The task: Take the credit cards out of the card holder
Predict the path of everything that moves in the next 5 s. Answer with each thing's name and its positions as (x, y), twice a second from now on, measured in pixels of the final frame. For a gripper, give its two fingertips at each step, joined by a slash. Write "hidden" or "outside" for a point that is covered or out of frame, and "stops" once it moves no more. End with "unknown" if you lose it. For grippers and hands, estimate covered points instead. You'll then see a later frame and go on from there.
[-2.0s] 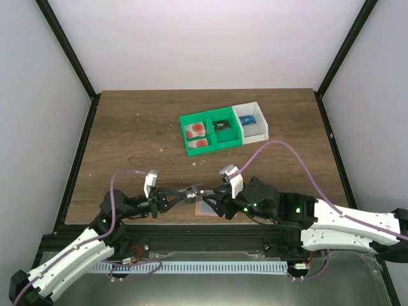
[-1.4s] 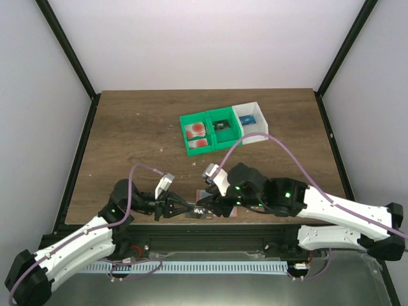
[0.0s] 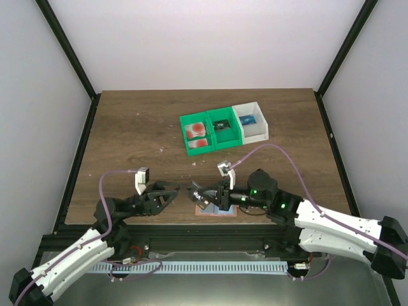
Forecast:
black VIP card: (199, 196) (197, 197) (196, 199) (194, 200) (195, 209) (196, 218) (199, 199) (218, 142) (224, 124) (222, 119) (219, 120)
robot's left gripper: (180, 183)/(177, 191) (180, 178)/(177, 182) (180, 181)/(180, 181) (188, 197)/(188, 197) (192, 210)/(192, 210) (191, 212)/(191, 212) (191, 187)/(191, 203) (175, 166)/(187, 180) (170, 166)/(185, 181) stops
robot's right gripper: (201, 182)/(201, 182) (197, 164)/(197, 164) (192, 170)/(193, 169) (208, 176)/(212, 170) (200, 193)/(203, 189) (201, 197)/(201, 197) (207, 182)/(207, 182) (232, 132)/(232, 132) (239, 115)/(239, 115) (234, 110)/(234, 110) (228, 114)/(228, 114)

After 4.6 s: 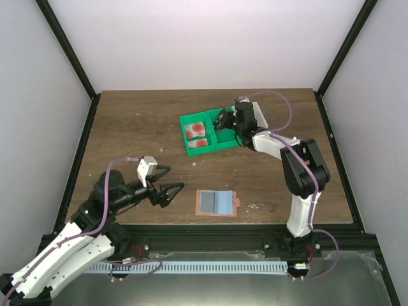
robot's left gripper: (170, 166)/(184, 182) (171, 166)/(184, 183) (171, 166)/(184, 183) (170, 166)/(186, 179) (178, 179)/(189, 183) (187, 191)/(194, 192) (194, 197)/(198, 196) (193, 197)/(198, 196) (196, 201)/(201, 200) (198, 199)/(203, 198) (200, 201)/(206, 200)
robot's right gripper: (232, 109)/(232, 109) (227, 114)/(227, 114) (225, 111)/(228, 112) (226, 102)/(234, 105) (229, 132)/(236, 134) (220, 171)/(226, 173) (211, 189)/(217, 190) (214, 191)/(218, 192) (216, 193)/(216, 193) stops

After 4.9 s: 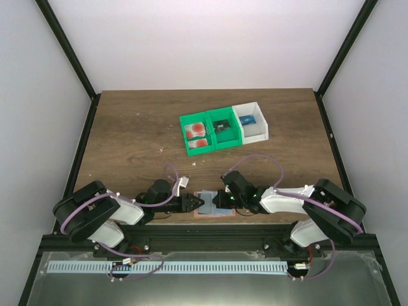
robot's left gripper: (200, 201)/(205, 200) (204, 202)/(209, 201) (202, 195)/(209, 195) (202, 198)/(209, 197) (204, 199)/(211, 198) (208, 200)/(214, 198) (207, 195)/(213, 194) (202, 197)/(210, 196) (202, 197)/(210, 196) (200, 198)/(208, 197) (203, 198)/(211, 197)

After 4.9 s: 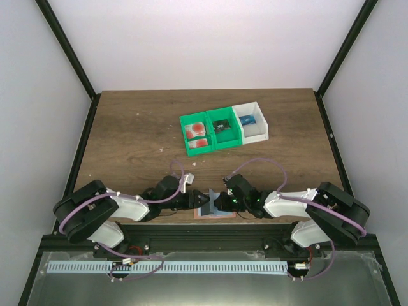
robot's left gripper: (203, 198)/(211, 197) (205, 196)/(212, 195) (208, 199)/(215, 197) (221, 201)/(227, 200) (213, 194)/(219, 193) (200, 196)/(200, 196) (199, 205)/(199, 205) stops
robot's right gripper: (217, 196)/(217, 196) (217, 196)/(217, 196) (218, 193)/(222, 193) (232, 182)/(237, 184) (234, 183)/(239, 185) (221, 187)/(226, 188) (210, 194)/(215, 195) stops

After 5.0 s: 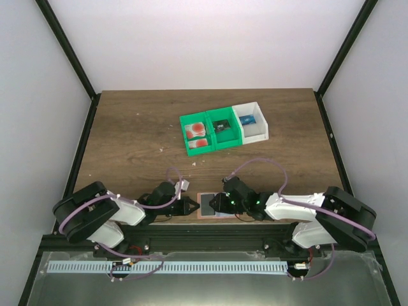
robot's right gripper: (212, 196)/(217, 197) (213, 197)/(218, 198) (213, 195)/(218, 196) (214, 195)/(219, 196) (217, 195)/(222, 196) (216, 196)/(220, 197) (218, 195)/(218, 195) (221, 197)/(222, 198) stops

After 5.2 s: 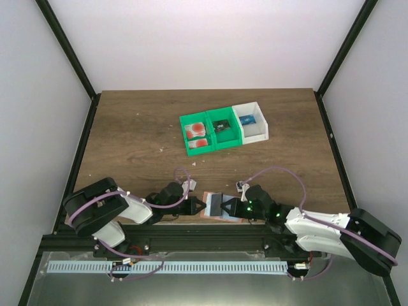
robot's left gripper: (206, 204)/(206, 204) (205, 204)/(205, 204) (205, 204)/(205, 204) (205, 204)/(205, 204) (205, 204)/(205, 204) (205, 204)/(205, 204) (205, 204)/(205, 204) (205, 204)/(206, 204) (205, 200)/(209, 200) (206, 194)/(210, 194) (214, 204)/(214, 204)
robot's right gripper: (225, 198)/(225, 198) (224, 198)/(224, 198) (223, 197)/(223, 197) (224, 198)/(224, 198) (223, 198)/(223, 198) (224, 198)/(224, 198) (227, 198)/(227, 198) (231, 199)/(231, 199) stops

